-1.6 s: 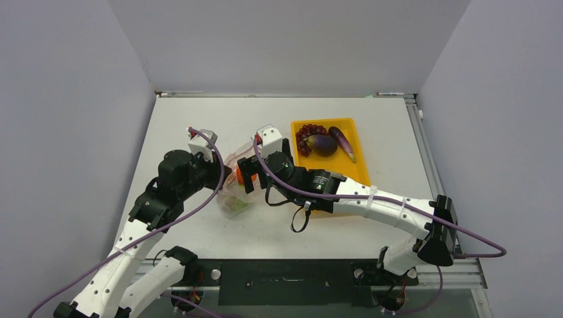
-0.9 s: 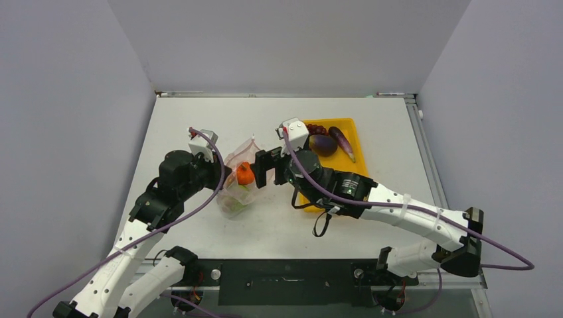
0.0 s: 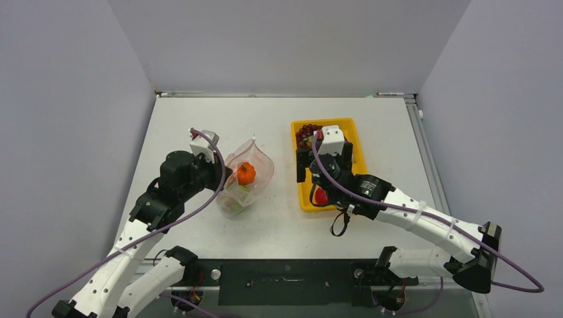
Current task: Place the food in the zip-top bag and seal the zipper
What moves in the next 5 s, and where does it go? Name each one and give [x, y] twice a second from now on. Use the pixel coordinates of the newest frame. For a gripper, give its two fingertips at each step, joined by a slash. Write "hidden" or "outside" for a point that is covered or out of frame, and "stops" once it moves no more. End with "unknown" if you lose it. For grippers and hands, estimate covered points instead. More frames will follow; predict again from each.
red bell pepper: [322, 196] [322, 196] [322, 196] [322, 196] [322, 193] [322, 182] [314, 167] [278, 160] [255, 169] [249, 177] [247, 179]
robot's right gripper: [301, 163]/[333, 159] [312, 183]/[340, 180] [314, 190]/[340, 189] [314, 194]/[341, 194] [316, 194]/[339, 194] [313, 178]/[337, 178] [302, 163]/[326, 163] [266, 163]/[288, 153] [237, 179]/[258, 164] stops

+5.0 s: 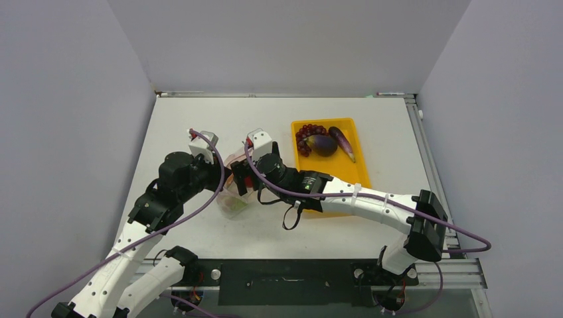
robot's right gripper: [235, 178]/[260, 163] [234, 177]/[260, 162] [247, 164]/[275, 151] [272, 160]/[302, 150] [299, 157]/[328, 151] [311, 154]/[339, 149] [310, 152]/[336, 146] [303, 146]/[327, 138] [302, 145]/[326, 136] [308, 143]/[322, 137] [313, 141]/[326, 136]

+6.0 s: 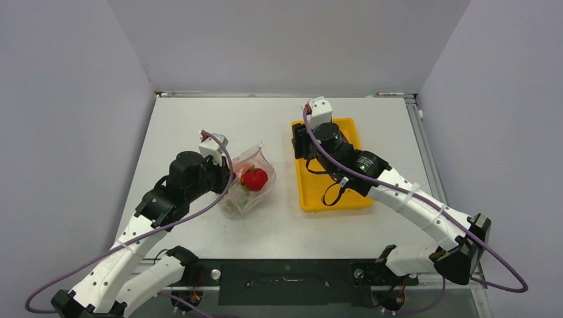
plump purple eggplant: hidden [292, 139] [271, 153] [256, 173] [247, 180] [243, 176] [240, 173] [239, 173] [239, 176] stops
robot's right gripper: [296, 139]/[311, 135] [290, 138]/[304, 131] [273, 153]/[284, 143] [250, 178]/[260, 167] [246, 181]/[257, 171] [237, 174]/[248, 165] [234, 174]/[246, 165] [234, 171]/[245, 163] [235, 176]/[254, 164] [237, 174]/[259, 160] [249, 165]/[273, 151]

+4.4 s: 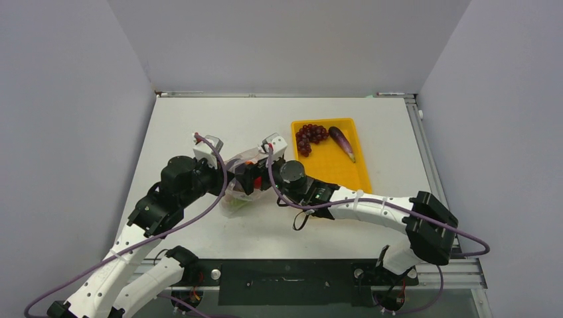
robot's right gripper: [237, 175]/[259, 161] [247, 166]/[270, 152] [279, 154]/[307, 144] [312, 143]/[338, 137] [332, 141]/[350, 138] [333, 137]/[348, 135] [332, 132]/[345, 130] [330, 131]/[344, 129] [333, 132]/[344, 131] [335, 138]/[346, 137] [327, 126]/[340, 125]

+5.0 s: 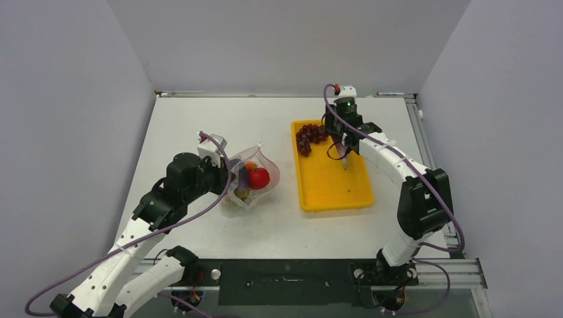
long slender eggplant: [339, 146] [324, 139] [303, 137] [272, 145] [247, 160] [244, 171] [245, 182] [246, 194] [247, 195] [247, 196] hidden
robot's right gripper: [329, 127]/[341, 127] [311, 120]/[323, 117] [294, 121]/[304, 114] [265, 136]/[271, 124] [241, 162]/[245, 147] [238, 173]/[240, 156] [240, 183]/[241, 161] [244, 189]/[245, 163] [246, 189]/[251, 169] [244, 202]/[254, 183] [244, 198]/[258, 184]

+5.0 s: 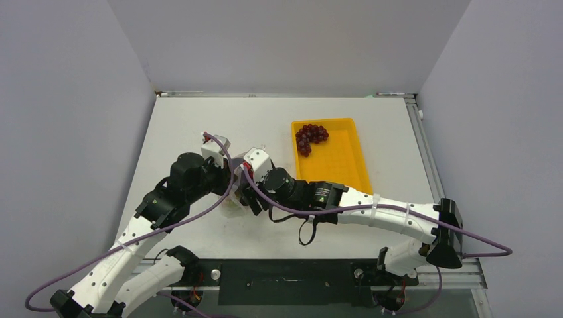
robot's right gripper: [244, 198]/[258, 184] [239, 199]/[256, 187] [235, 199]/[253, 188] [234, 199]/[252, 188] [251, 197]/[267, 188] [249, 199]/[266, 189] [239, 199]/[258, 188] [235, 202]/[255, 191] [238, 206]/[257, 195] [260, 207]/[279, 197] [262, 207]/[281, 197]

